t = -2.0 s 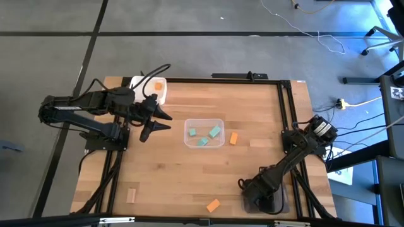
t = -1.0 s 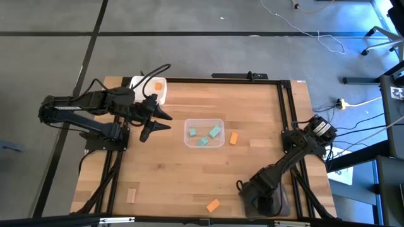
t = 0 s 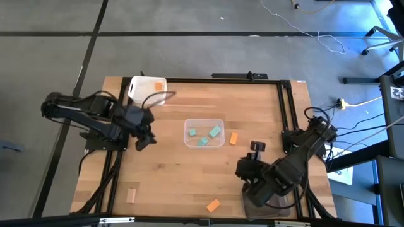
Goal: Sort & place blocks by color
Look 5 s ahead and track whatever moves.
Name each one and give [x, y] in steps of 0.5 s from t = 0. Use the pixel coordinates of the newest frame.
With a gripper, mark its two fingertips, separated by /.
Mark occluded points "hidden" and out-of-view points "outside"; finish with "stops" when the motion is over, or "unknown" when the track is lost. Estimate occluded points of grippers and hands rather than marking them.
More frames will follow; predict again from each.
long tan block: [131, 195] [131, 195] hidden hidden hidden hidden hidden hidden hidden hidden [145, 187]
robot's left gripper: [155, 137]/[157, 143] [138, 166]/[143, 170] [126, 186]/[133, 188] [125, 197]/[132, 199] [126, 194]/[132, 196] [127, 194]/[134, 196] [128, 194]/[135, 196] [129, 192]/[136, 195] [130, 190]/[137, 192] [132, 189]/[138, 192] [140, 185]/[146, 187]
robot's right gripper: [240, 164]/[241, 158] [231, 146]/[233, 139] [230, 140]/[232, 134] [229, 136]/[231, 130] [228, 130]/[230, 124] stops

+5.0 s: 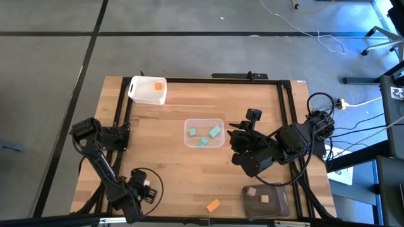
robot's left gripper: [140, 185]/[146, 187] [140, 186]/[145, 188] [140, 187]/[145, 190] [139, 193]/[144, 195] [138, 193]/[143, 195] [139, 195]/[144, 197] [143, 196]/[148, 198] [141, 193]/[146, 195] [142, 191]/[152, 194] [139, 190]/[149, 193] [140, 187]/[150, 190]

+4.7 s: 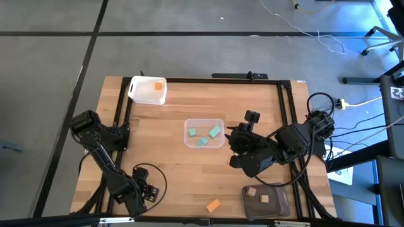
robot's left gripper: [139, 188]/[149, 191] [140, 187]/[150, 190] [142, 190]/[152, 193] [141, 190]/[150, 194] [143, 191]/[148, 193] [147, 178]/[151, 182] [162, 160]/[165, 164] [173, 157]/[174, 161] [172, 158]/[173, 162] [177, 154]/[177, 158] [177, 159]/[177, 162]
robot's right gripper: [226, 134]/[228, 128] [222, 151]/[223, 144] [220, 156]/[220, 149] [220, 156]/[220, 149] [220, 156]/[220, 149] [216, 158]/[216, 150] [214, 156]/[213, 150] [204, 151]/[202, 145] [199, 145]/[197, 136] [188, 155]/[184, 146] [183, 158]/[178, 150]

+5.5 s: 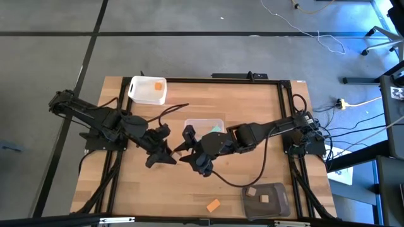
robot's left gripper: [177, 160]/[176, 163] [175, 164]/[173, 167] [175, 162]/[174, 165] [175, 162]/[174, 165] [175, 162]/[174, 166] [174, 161]/[172, 167] [172, 154]/[169, 161] [169, 143]/[165, 152] [167, 141]/[164, 150] stops
robot's right gripper: [179, 159]/[174, 150] [179, 161]/[173, 152] [179, 165]/[173, 156] [175, 165]/[169, 157] [174, 164]/[169, 158] [174, 165]/[169, 159] [185, 164]/[180, 158] [212, 156]/[210, 149] [237, 182]/[236, 174] [249, 182]/[249, 174] [264, 182]/[264, 176]

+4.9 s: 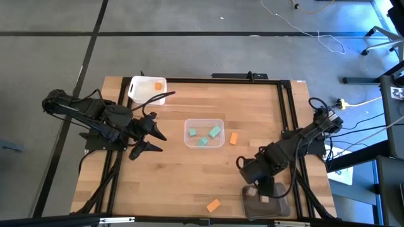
robot's left gripper: [167, 141]/[163, 151] [166, 141]/[163, 151] [166, 140]/[163, 150] [167, 140]/[163, 150] [166, 140]/[163, 150] [166, 140]/[163, 149] [162, 139]/[160, 148] [162, 137]/[161, 146] [162, 133]/[162, 142] stops
robot's right gripper: [265, 181]/[265, 174] [263, 194]/[263, 188] [256, 200]/[256, 194] [256, 200]/[256, 193] [256, 206]/[256, 200] [239, 171]/[243, 164] [229, 143]/[236, 140] [232, 135]/[239, 135] [232, 136]/[239, 136] stops

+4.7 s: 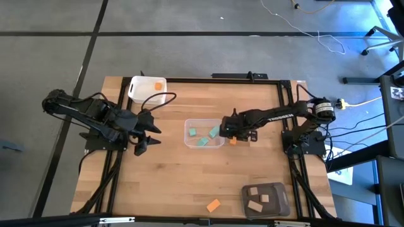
long orange block: [234, 138] [234, 138] [234, 138] [234, 139] hidden hidden hidden [194, 105] [191, 105] stops
robot's left gripper: [161, 133]/[161, 142] [162, 133]/[161, 143] [161, 133]/[161, 143] [161, 133]/[161, 143] [161, 133]/[161, 143] [161, 133]/[161, 142] [164, 114]/[169, 120] [179, 105]/[182, 109] [188, 103]/[191, 108] stops
robot's right gripper: [230, 138]/[237, 139] [229, 137]/[236, 138] [231, 140]/[237, 141] [231, 141]/[238, 142] [232, 141]/[237, 140] [232, 130]/[237, 129] [210, 112]/[213, 107] [195, 108]/[197, 102] [193, 110]/[195, 104] stops

